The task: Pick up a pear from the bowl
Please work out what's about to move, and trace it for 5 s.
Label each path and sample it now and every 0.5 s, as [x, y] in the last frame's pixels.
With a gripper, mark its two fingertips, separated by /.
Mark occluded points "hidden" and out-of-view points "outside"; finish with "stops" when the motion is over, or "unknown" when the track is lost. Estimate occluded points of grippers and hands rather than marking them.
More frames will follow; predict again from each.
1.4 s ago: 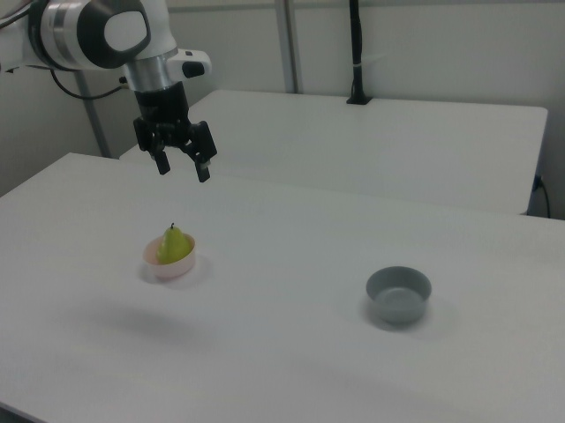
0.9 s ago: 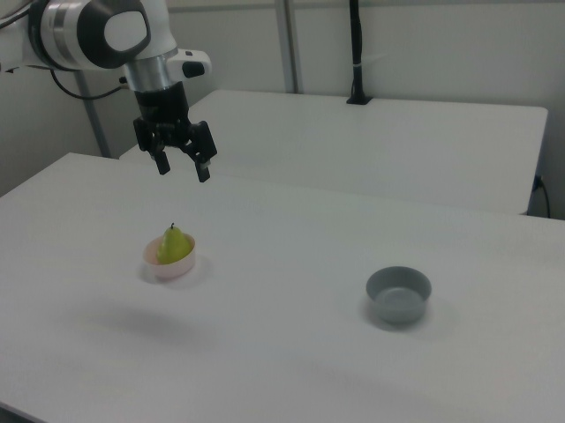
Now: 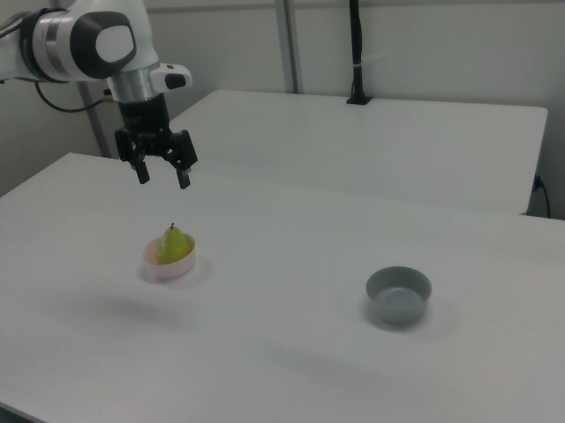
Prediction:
green pear: [174, 247] [174, 247] [174, 247] [174, 247] [174, 247] [173, 247] [171, 247] [170, 248] [172, 229] [177, 211] [213, 216]
gripper: [185, 186]/[148, 182] [180, 203]/[143, 201] [184, 223]/[149, 221] [187, 235]/[153, 233] [186, 244]/[154, 242] [188, 246]/[157, 245] [187, 251]/[156, 250] [184, 251]/[158, 250] [182, 236]/[155, 235] [190, 214]/[161, 212] [245, 219]/[215, 217]

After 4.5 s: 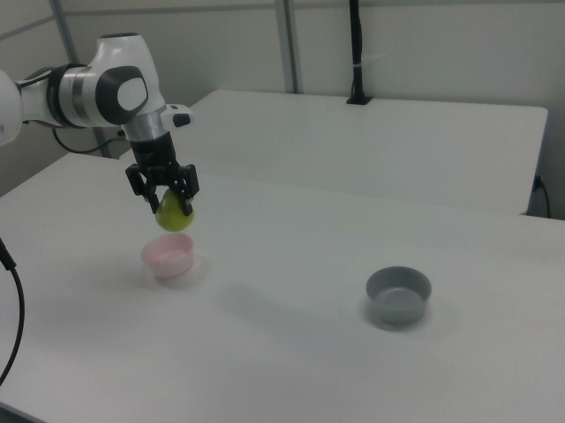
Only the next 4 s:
green pear: [174, 211] [210, 215] [241, 222] [250, 242] [258, 262] stops
gripper: [188, 214]/[159, 213] [243, 219]/[213, 217] [256, 225]/[226, 222] [266, 251]/[237, 248] [272, 265]/[244, 262] [275, 264]/[241, 260] [271, 239]/[234, 235] [234, 201]/[198, 195] [191, 176]/[153, 172]

